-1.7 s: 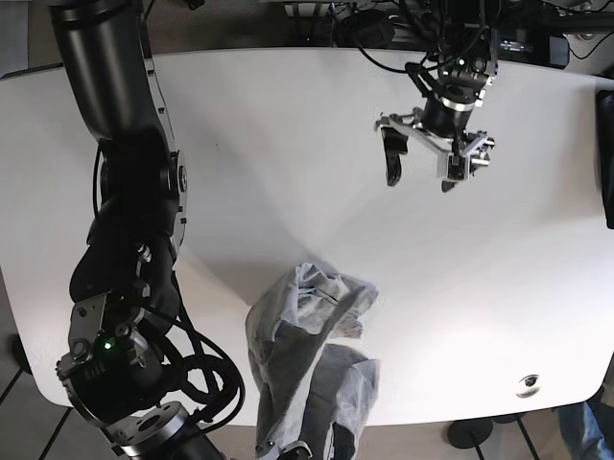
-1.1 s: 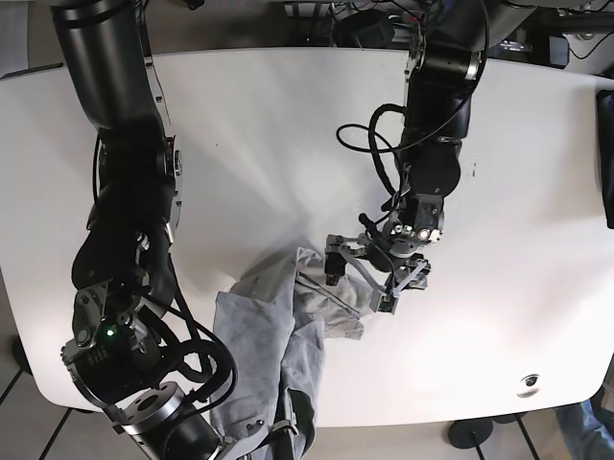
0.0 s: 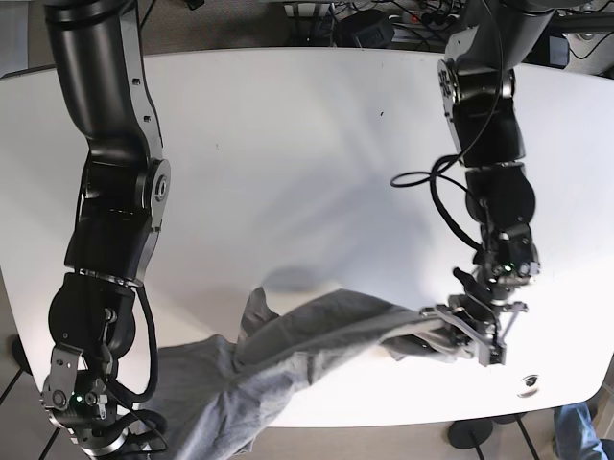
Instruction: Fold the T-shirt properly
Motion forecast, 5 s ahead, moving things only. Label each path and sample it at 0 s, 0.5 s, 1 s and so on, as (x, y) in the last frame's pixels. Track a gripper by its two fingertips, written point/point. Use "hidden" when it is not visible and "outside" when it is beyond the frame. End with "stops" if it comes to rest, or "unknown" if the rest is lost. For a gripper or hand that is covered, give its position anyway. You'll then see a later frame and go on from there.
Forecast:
grey T-shirt: (278, 366) (316, 329) (354, 293) (384, 262) (384, 257) (377, 243) (363, 240) (352, 315) (339, 331) (331, 283) (335, 210)
robot's left gripper: (461, 353)/(460, 353) (553, 388)/(552, 388) (517, 202)/(516, 202) (529, 185)/(527, 185) (529, 192)/(528, 192) (552, 157)/(551, 157) (523, 243)/(522, 243) (512, 440)/(510, 440) outside (524, 238)/(523, 238) (535, 130)/(534, 130)
robot's right gripper: outside outside (146, 252)/(144, 252) (226, 207)/(199, 199) (254, 209)/(248, 207) (216, 183)/(214, 183) (196, 234)/(194, 234) (177, 401)/(175, 400) outside (155, 234)/(153, 234) (159, 131)/(157, 131)

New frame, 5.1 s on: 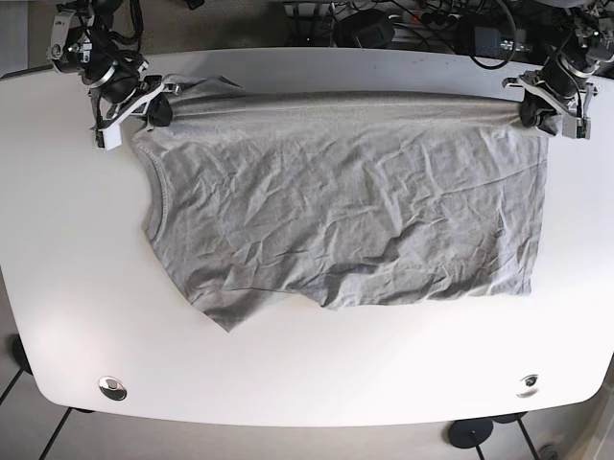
grey T-shirt: (336, 198) (324, 218) (312, 220) (305, 220) (305, 222) (317, 233) (315, 232) (314, 231) (313, 230) (319, 228) (323, 225)
robot's left gripper: (535, 130)/(534, 130) (546, 216)/(545, 216) (565, 226)/(537, 231) (517, 238)/(487, 238) (513, 211)/(485, 213) (519, 196)/(490, 196) (519, 196)/(491, 196) (519, 196)/(491, 196) (519, 196)/(491, 196) (519, 192)/(491, 192) (539, 191)/(510, 193)
robot's right gripper: (161, 126)/(159, 126) (155, 176)/(153, 176) (154, 159)/(128, 151) (213, 118)/(188, 111) (221, 129)/(220, 128) (174, 216)/(173, 216) (190, 163)/(165, 158) (200, 151)/(175, 145) (200, 158)/(198, 158) (165, 235)/(163, 235) (164, 209)/(162, 209)

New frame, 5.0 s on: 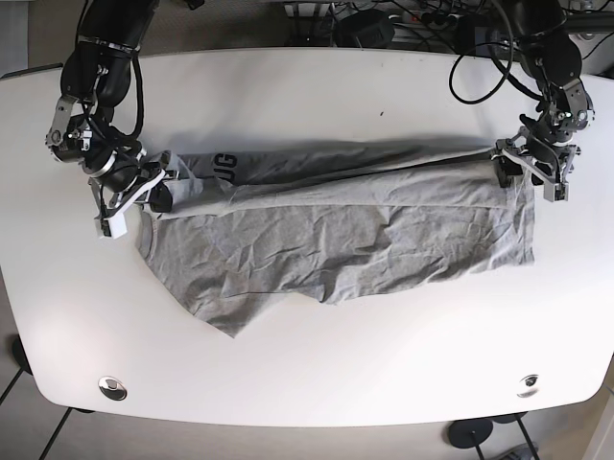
grey T-shirt: (323, 225) (323, 225) (324, 196) (325, 168) (326, 139) stops
robot's left gripper: (539, 191)/(510, 193) (540, 192)/(511, 193) (535, 190)/(506, 191) (535, 164)/(534, 164) (558, 114)/(558, 114) (571, 113)/(549, 113) (550, 105)/(528, 105) (548, 101)/(526, 101) (547, 101)/(525, 101) (557, 116)/(533, 115) (580, 163)/(556, 166)
robot's right gripper: (164, 209)/(162, 209) (133, 195)/(99, 188) (131, 184)/(105, 177) (135, 155)/(132, 155) (126, 105)/(123, 104) (123, 111)/(103, 109) (96, 108)/(75, 107) (181, 96)/(159, 103) (186, 141)/(166, 146) (157, 208)/(136, 211) (202, 234)/(182, 238)

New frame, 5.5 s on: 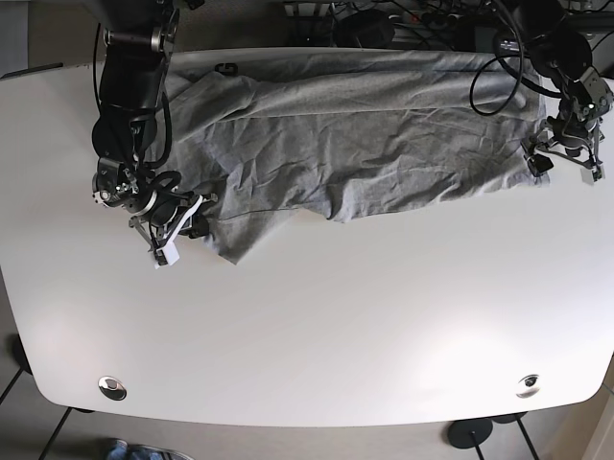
grey T-shirt: (324, 139) (324, 139) (333, 179) (328, 167) (325, 160) (323, 159) (323, 162) (327, 162) (328, 159) stops
robot's left gripper: (573, 164)/(541, 180) (536, 196)/(534, 196) (553, 249)/(552, 249) (549, 193)/(548, 193) (579, 202)/(548, 202) (518, 178)/(488, 176) (516, 168)/(486, 167) (523, 169)/(494, 167) stops
robot's right gripper: (201, 231)/(199, 232) (201, 232)/(199, 232) (172, 279)/(170, 280) (151, 179)/(148, 180) (163, 200)/(124, 205) (234, 220)/(201, 226) (209, 234)/(207, 234) (162, 161)/(160, 162) (227, 177)/(192, 187) (212, 179)/(209, 180) (148, 156)/(115, 157)

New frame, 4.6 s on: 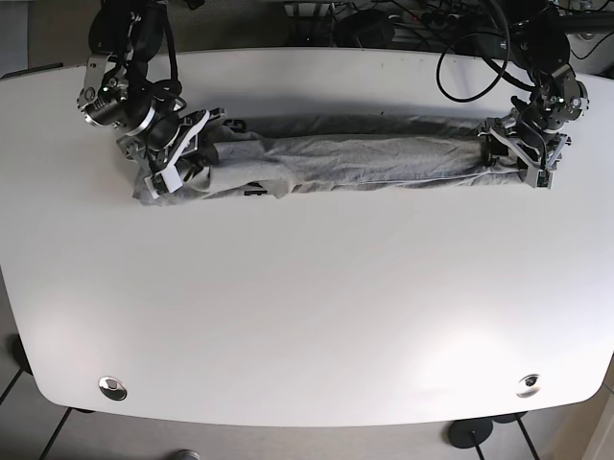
grey T-shirt: (328, 157) (328, 157) (328, 157) (334, 160) (336, 161) (312, 164) (273, 170) stops
robot's left gripper: (523, 169)/(494, 167) (524, 168)/(495, 167) (524, 168)/(495, 167) (565, 179)/(530, 187) (538, 166)/(511, 174) (493, 201)/(486, 199) (369, 197)/(363, 195) (309, 208)/(278, 198) (385, 213)/(357, 206) (399, 177)/(395, 175) (390, 179)/(385, 177)
robot's right gripper: (211, 164)/(208, 165) (179, 161)/(146, 167) (222, 158)/(210, 160) (220, 163)/(209, 165) (221, 164)/(209, 166) (220, 164)/(209, 166) (220, 164)/(209, 166) (220, 164)/(209, 166) (177, 202)/(166, 202) (126, 187)/(104, 169) (176, 174)/(173, 172)

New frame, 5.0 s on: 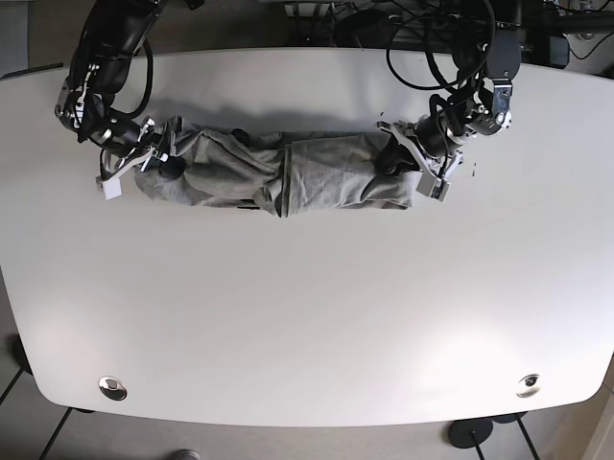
grey T-shirt: (275, 172) (269, 190) (328, 184) (333, 186) (338, 186) (339, 186) (338, 185) (343, 194) (353, 210) (362, 223) (370, 226)
robot's left gripper: (390, 179)/(385, 177) (372, 185)/(367, 184) (372, 182)/(367, 180) (372, 182)/(367, 181) (496, 202)/(491, 202) (497, 194)/(492, 193) (367, 188)/(363, 185) (389, 191)/(385, 189) (379, 264)/(375, 261) (373, 282)/(325, 267) (412, 229)/(364, 214)
robot's right gripper: (176, 174)/(173, 172) (190, 212)/(186, 213) (337, 194)/(333, 196) (363, 188)/(357, 192) (392, 180)/(361, 202) (390, 189)/(356, 208) (283, 240)/(277, 241) (265, 225)/(259, 227) (295, 181)/(289, 184) (297, 188)/(291, 190) (262, 208)/(256, 209)

